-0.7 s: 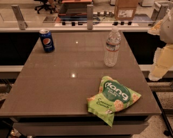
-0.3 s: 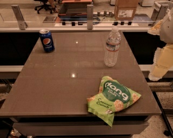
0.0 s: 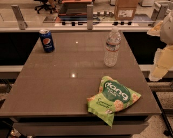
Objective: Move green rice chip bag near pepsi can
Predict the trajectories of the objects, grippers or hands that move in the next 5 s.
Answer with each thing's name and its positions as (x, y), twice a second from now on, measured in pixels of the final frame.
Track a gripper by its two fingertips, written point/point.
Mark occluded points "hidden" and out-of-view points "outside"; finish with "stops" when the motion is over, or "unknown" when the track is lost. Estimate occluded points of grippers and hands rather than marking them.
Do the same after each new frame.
green rice chip bag: (112, 98) (112, 98) (112, 98) (112, 98) (112, 98) (112, 98) (112, 98) (110, 98) (107, 95) (107, 94) (106, 91)
robot gripper: (147, 33)/(151, 80) (144, 39)/(153, 89) (133, 45)/(146, 97) (118, 52)/(135, 105) (106, 61)/(128, 111) (96, 70)/(125, 116) (90, 78)/(125, 119) (95, 84)/(121, 114) (97, 88)/(114, 109) (98, 88)/(112, 107) (98, 85)/(111, 104)

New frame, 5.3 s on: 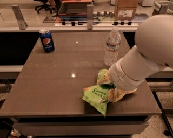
green rice chip bag: (106, 89) (106, 78) (102, 65) (96, 52) (87, 40) (80, 32) (74, 34) (66, 37) (62, 40) (67, 44) (69, 46)
robot gripper: (97, 84)/(111, 102) (98, 72)/(111, 89) (94, 60)/(109, 77) (86, 48)/(104, 63) (78, 36)/(96, 50) (71, 29)/(89, 43) (65, 31)/(82, 43) (58, 33)/(73, 45) (54, 36)/(67, 47) (59, 40)/(71, 50) (61, 42)/(73, 51)

